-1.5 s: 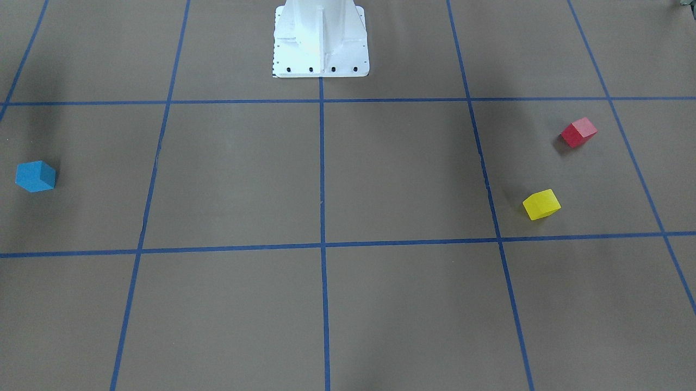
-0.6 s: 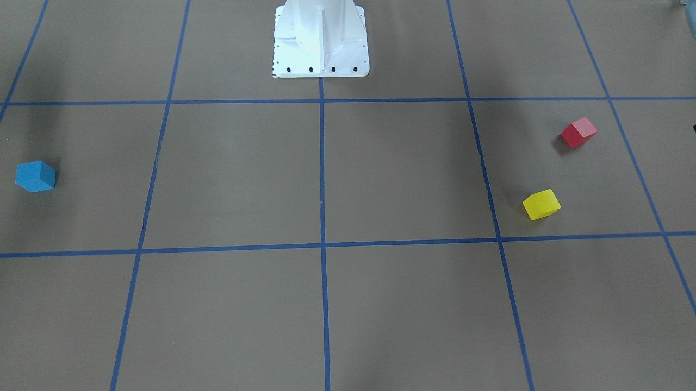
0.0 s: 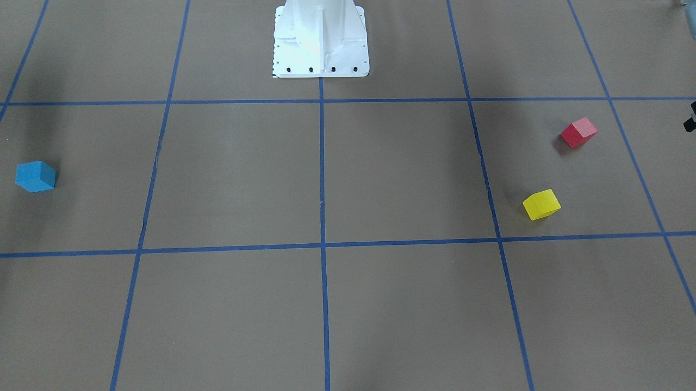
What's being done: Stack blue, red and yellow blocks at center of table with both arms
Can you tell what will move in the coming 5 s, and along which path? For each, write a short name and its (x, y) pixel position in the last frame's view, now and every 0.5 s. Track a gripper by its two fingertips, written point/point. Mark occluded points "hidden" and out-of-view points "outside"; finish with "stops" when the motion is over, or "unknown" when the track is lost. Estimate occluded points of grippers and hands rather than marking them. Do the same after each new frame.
blue block: (36, 176) (36, 176) (36, 176) (36, 176) (36, 176) (35, 178) (47, 180) (124, 192) (201, 200) (250, 200) (300, 200)
robot's right gripper: outside (17, 162)/outside (42, 176)/(1, 179) (48, 178)/(7, 180) (48, 171)/(8, 173) (51, 173)/(13, 175) (59, 181)/(37, 182) (118, 189)/(95, 190) (283, 203)/(260, 201) (338, 204)/(316, 202) (336, 203)/(314, 201)

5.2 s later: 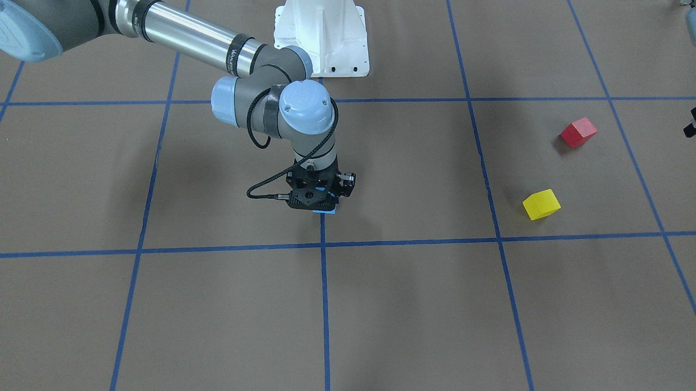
red block: (579, 133) (579, 133) (579, 133) (579, 133) (579, 133) (579, 133) (571, 135) (554, 141) (538, 146) (476, 159) (398, 175)
robot's left gripper: outside/(687, 134) outside/(683, 137) (665, 167)/(624, 165) (640, 149)/(605, 152) (614, 137)/(585, 145) (608, 128)/(581, 139) (598, 127)/(570, 137) (590, 129)/(570, 137) (560, 139)/(543, 143) (465, 156)/(444, 159) (365, 176)/(340, 176)
robot's right gripper: (335, 200)/(313, 199) (338, 196)/(307, 195) (326, 190)/(285, 189) (297, 185)/(256, 186) (297, 183)/(257, 184) (298, 182)/(257, 183) (297, 184)/(256, 185) (293, 183)/(252, 184) (258, 179)/(217, 179) (189, 185)/(146, 187) (116, 189)/(69, 194)

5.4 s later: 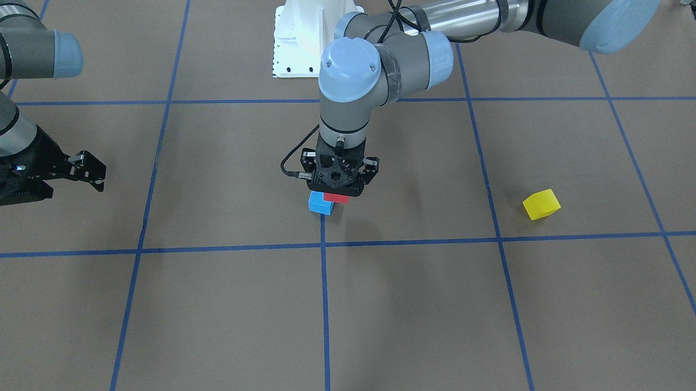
red block: (337, 188) (332, 189) (326, 189) (321, 190) stops
robot's left gripper: (349, 190)/(325, 186) (339, 193)/(315, 188) (334, 191)/(311, 186) stops

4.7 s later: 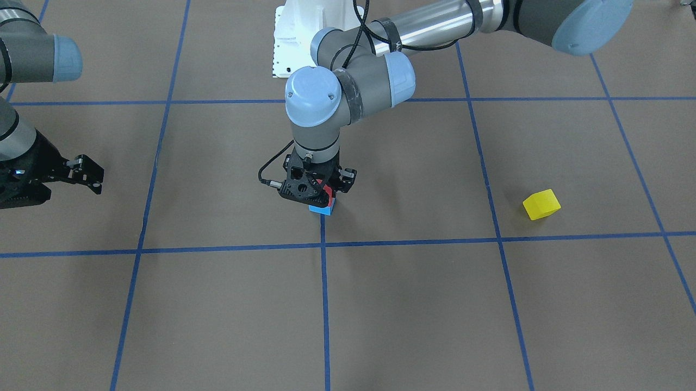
robot's left gripper: (333, 194)/(310, 189) (334, 195)/(311, 189) (333, 195)/(311, 189) (332, 195)/(310, 189) (339, 194)/(302, 186) (337, 188)/(298, 179) (410, 168)/(367, 161) (531, 174)/(490, 171) (562, 188)/(527, 193) (559, 194)/(525, 202) (556, 202)/(524, 210)

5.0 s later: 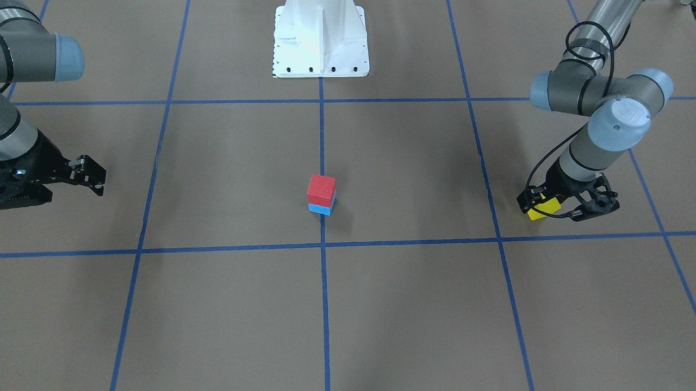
yellow block: (542, 204) (492, 200) (441, 194) (385, 186) (330, 178) (321, 179) stops
robot's left gripper: (556, 202)/(523, 210) (532, 203)/(512, 208) (431, 188)/(406, 191) (345, 178)/(319, 177) (336, 179)/(311, 177) (334, 182)/(309, 180) stops
robot's right gripper: (101, 193)/(53, 198) (102, 191)/(54, 197) (96, 190)/(48, 196) (77, 187)/(28, 192) (75, 176)/(28, 181) stops

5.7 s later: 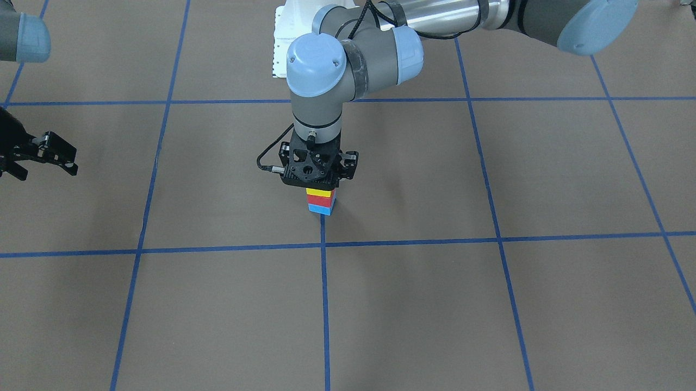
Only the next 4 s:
robot's left gripper: (333, 185)/(306, 180) (338, 181)/(296, 174) (395, 163)/(351, 157) (556, 152)/(509, 144) (695, 152)/(648, 147) outside outside outside outside
robot's right gripper: (75, 172)/(28, 177) (74, 172)/(27, 177) (52, 173)/(5, 177) (9, 173)/outside outside outside outside outside outside

